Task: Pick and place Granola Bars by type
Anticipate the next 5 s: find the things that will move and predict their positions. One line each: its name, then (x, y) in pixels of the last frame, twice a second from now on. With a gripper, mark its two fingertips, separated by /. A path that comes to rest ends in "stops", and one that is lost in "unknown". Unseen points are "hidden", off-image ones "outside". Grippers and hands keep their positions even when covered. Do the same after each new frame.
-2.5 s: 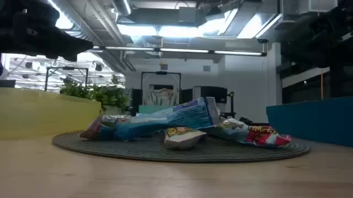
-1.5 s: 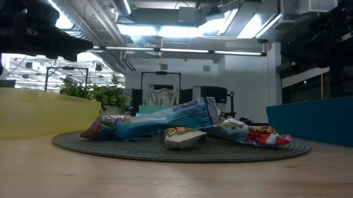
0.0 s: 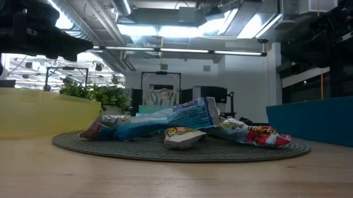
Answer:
robot's left gripper: (92, 45)/(92, 45) (93, 45)/(92, 45) (92, 45)/(92, 45) (92, 45)/(92, 45) (93, 45)/(92, 45) (94, 45)/(93, 45) (94, 38)/(94, 37) (96, 18)/(96, 17) outside (134, 25)/(134, 24) (121, 65)/(122, 58)
robot's right gripper: (281, 53)/(280, 54) (281, 53)/(280, 54) (281, 53)/(280, 54) (281, 53)/(280, 54) (281, 53)/(280, 54) (276, 57)/(275, 58) (272, 37)/(272, 38) (273, 20)/(273, 21) (261, 1)/(261, 2) (253, 11)/(253, 11) (252, 14)/(252, 14)

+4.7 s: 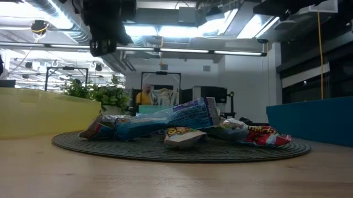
red and teal granola bar: (106, 128) (106, 128) (106, 128) (106, 128) (106, 126) (107, 124) (110, 104) (121, 72) (87, 37) (62, 9) (62, 10)
robot's left gripper: (126, 45)/(126, 44) (120, 76)/(123, 63) (119, 105)/(126, 92) (123, 124)/(131, 115) (121, 131)/(130, 123) (123, 129)/(126, 126) (127, 111)/(128, 110) (138, 80)/(138, 79) (101, 46)/(101, 45) (78, 21)/(79, 21) (79, 23)/(80, 22)
robot's right gripper: (252, 12)/(252, 13) (252, 13)/(252, 14) (252, 14)/(252, 15) (252, 15)/(252, 15) (252, 15)/(252, 16) (253, 16)/(252, 16) (253, 18)/(253, 18) stops

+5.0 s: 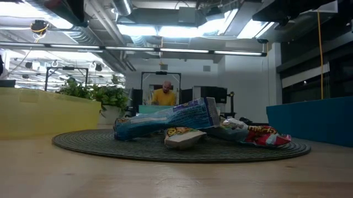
red and teal granola bar: (62, 10) (42, 44) (44, 80) (39, 98) hidden hidden hidden hidden hidden hidden hidden
robot's left gripper: (79, 23)/(80, 22) (54, 54)/(54, 54) (58, 86)/(58, 86) (53, 104)/(53, 104) (43, 116)/(43, 116) (46, 119)/(45, 119) (56, 119)/(56, 119) (58, 118)/(58, 119) (68, 103)/(68, 104) (121, 70)/(121, 69) (130, 68)/(131, 67)
robot's right gripper: (252, 19)/(252, 20) (252, 19)/(252, 20) (251, 21)/(251, 22) (249, 24)/(249, 25) (249, 24)/(249, 25) (249, 24)/(249, 25) (249, 24)/(249, 25) (249, 24)/(249, 25) (249, 24)/(249, 25) (249, 24)/(249, 25) (247, 26)/(247, 27)

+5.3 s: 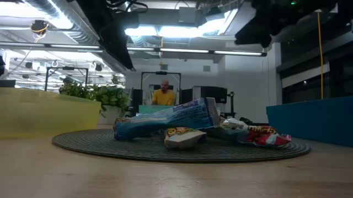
red and teal granola bar: hidden hidden hidden hidden hidden hidden hidden (203, 105) (201, 100) (202, 104) (205, 120)
robot's right gripper: (234, 39)/(234, 45) (209, 47)/(213, 58) (203, 81)/(211, 90) (208, 107)/(216, 113) (207, 117)/(215, 122) (211, 129)/(216, 132) (212, 130)/(214, 131) (208, 105)/(209, 106) (208, 101)/(209, 101) (209, 104)/(210, 106) (208, 109)/(210, 110)

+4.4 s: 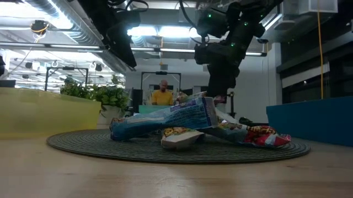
red and teal granola bar: (201, 101) (205, 120) hidden hidden (215, 117) (208, 87) (203, 49) (194, 33) (190, 26) (188, 23) (187, 23)
robot's left gripper: (133, 66)/(134, 66) (133, 66)/(134, 66) (134, 66)/(136, 65) (135, 65)/(136, 65) (134, 65)/(136, 65) (135, 65)/(137, 65) (157, 45)/(160, 43) (169, 27)/(173, 18) (173, 17)/(177, 4) (180, 17)/(184, 3) (182, 10)/(182, 8)
robot's right gripper: (208, 102)/(209, 103) (208, 106)/(210, 108) (211, 122)/(212, 124) (212, 126)/(213, 127) (214, 123)/(214, 123) (206, 87)/(206, 87) (201, 46)/(201, 46) (193, 33)/(193, 33) (187, 22)/(187, 22) (185, 19)/(186, 19) (185, 19)/(186, 19)

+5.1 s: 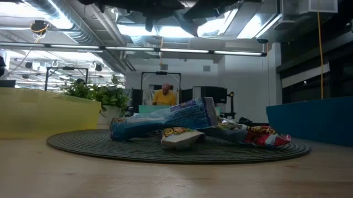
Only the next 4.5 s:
red and teal granola bar: (186, 23) (185, 20) (161, 18) (115, 37) (90, 70) (79, 94) hidden hidden hidden hidden
robot's left gripper: (182, 10)/(182, 9) (182, 9)/(182, 8) outside (113, 32)/(114, 32) (98, 61)/(99, 60) (85, 81)/(86, 81) (73, 101)/(75, 101) (64, 110)/(71, 107) (72, 98)/(80, 94) (73, 87)/(82, 85)
robot's right gripper: (185, 18)/(185, 18) (189, 22)/(191, 23) (211, 22)/(215, 22) (214, 27)/(218, 28) stops

